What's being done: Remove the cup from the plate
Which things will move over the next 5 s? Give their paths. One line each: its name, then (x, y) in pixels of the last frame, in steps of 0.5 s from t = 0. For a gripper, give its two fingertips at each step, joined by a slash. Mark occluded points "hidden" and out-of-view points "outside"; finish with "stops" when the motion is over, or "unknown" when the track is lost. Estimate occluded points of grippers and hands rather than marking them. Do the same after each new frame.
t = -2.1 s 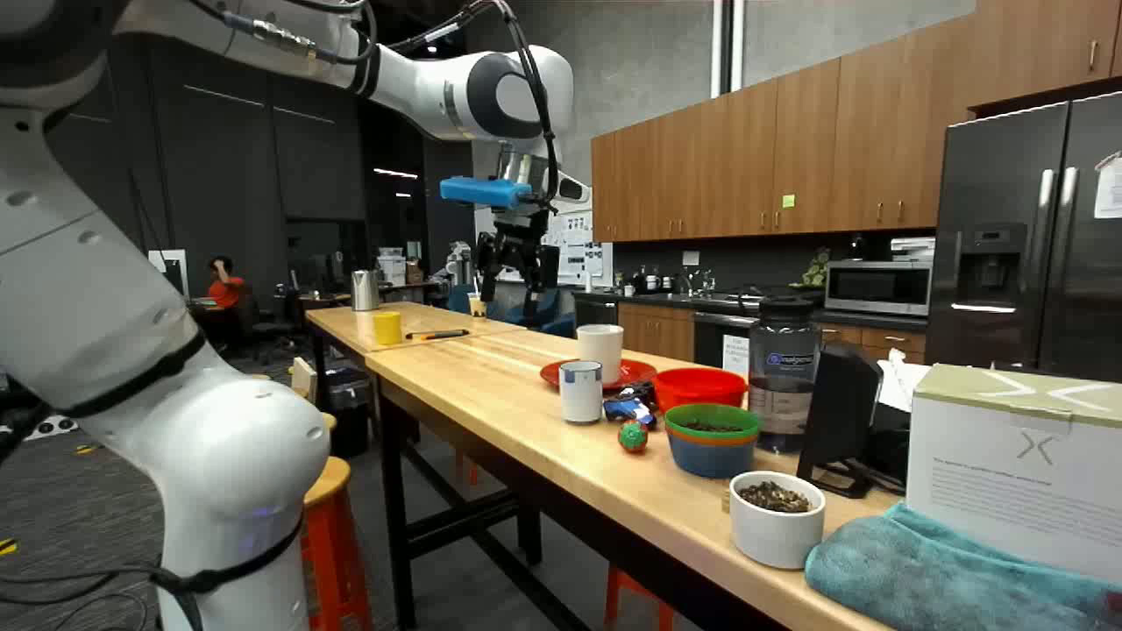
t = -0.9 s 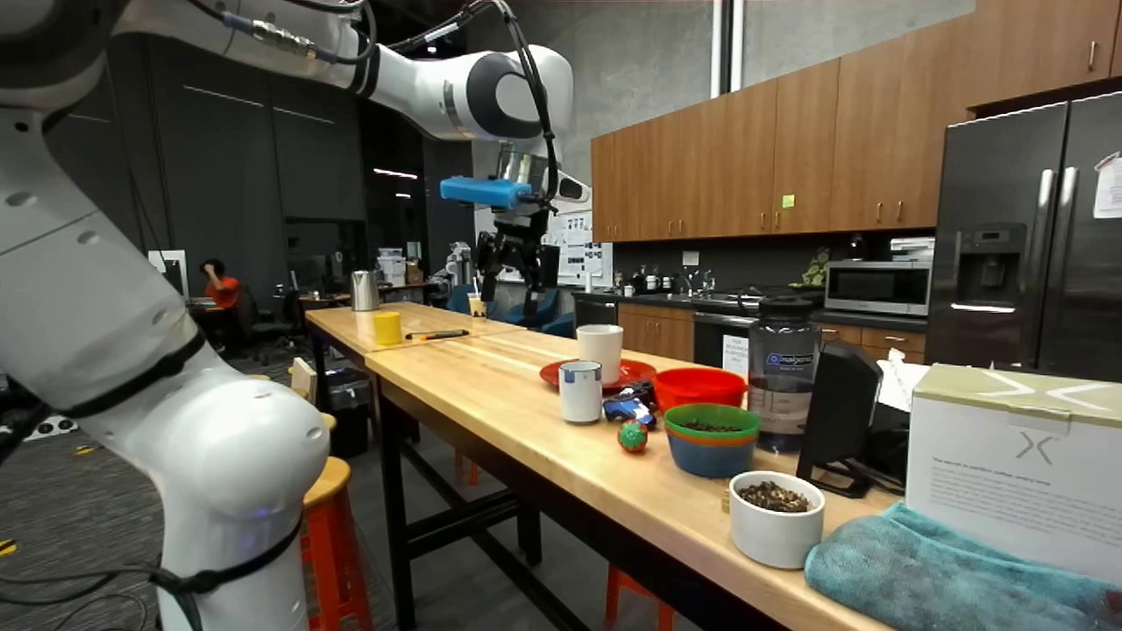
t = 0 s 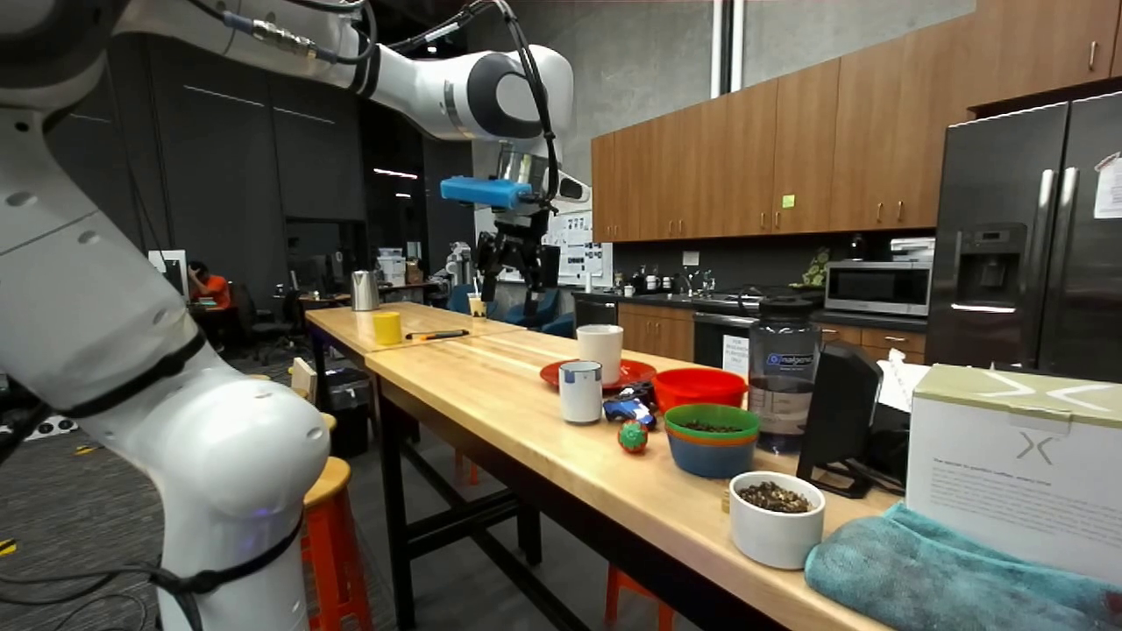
gripper: (528, 318)/(489, 304) (528, 318)/(489, 304) (528, 318)/(488, 304) (509, 310)/(468, 295) (481, 307)/(439, 296) (511, 304)/(466, 303) (544, 295)/(501, 303) (556, 329)/(511, 335) (555, 330)/(510, 336) (566, 317)/(525, 327) (577, 313)/(540, 328)

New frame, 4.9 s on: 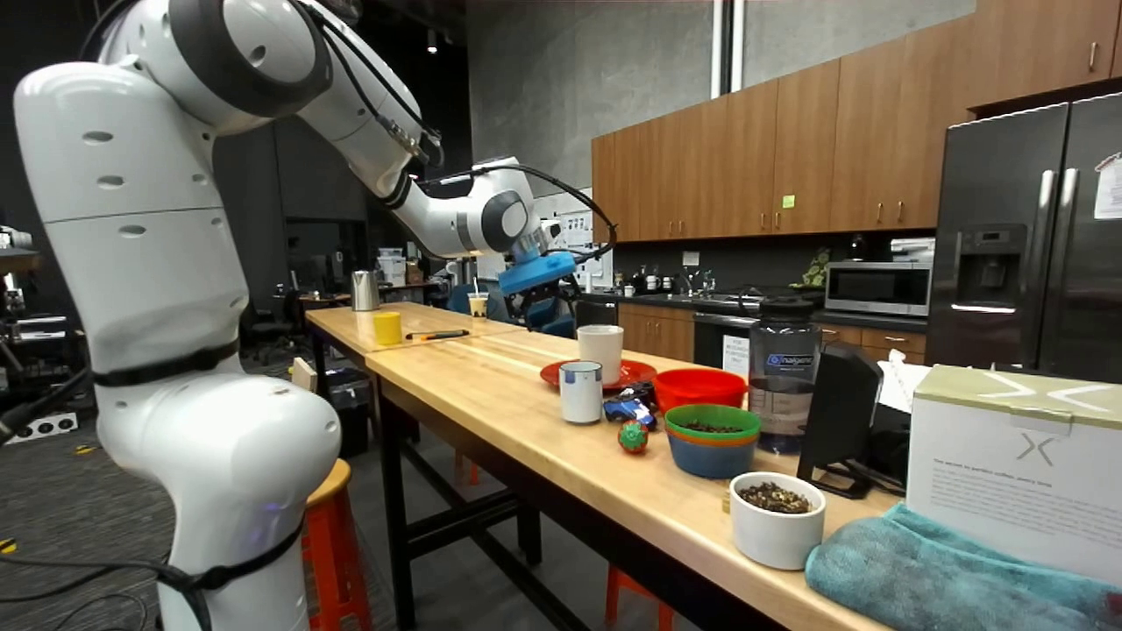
tall white cup: (600, 356) (600, 356) (600, 356) (600, 356) (598, 356) (598, 356) (593, 350) (586, 343) (575, 323) (560, 300) (525, 309)
gripper: (572, 317)/(533, 330) (589, 308)/(554, 329) (588, 325)/(552, 344) (587, 325)/(552, 344) (588, 339)/(552, 359) (588, 344)/(558, 361) (581, 351)/(571, 357) (567, 349)/(564, 350) (565, 314)/(562, 315) (541, 290)/(538, 290) (510, 296)/(507, 295)

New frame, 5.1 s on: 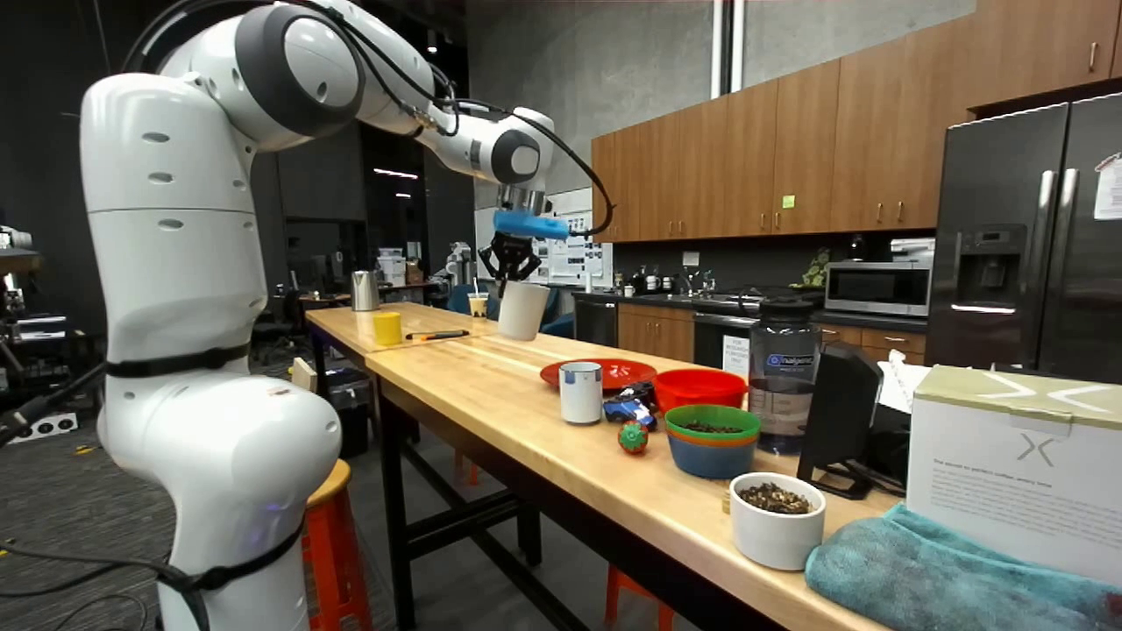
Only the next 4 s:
tall white cup: (521, 310) (513, 319) (505, 329) (502, 338) (509, 348) (516, 358) (517, 369) (514, 381) (514, 382)
gripper: (505, 298)/(501, 297) (477, 312)/(474, 311) (485, 319)/(482, 318) (489, 318)/(485, 317) (504, 328)/(501, 328) (502, 343)/(498, 343) (493, 365)/(489, 365) (501, 367)/(484, 369) (520, 340)/(480, 344)

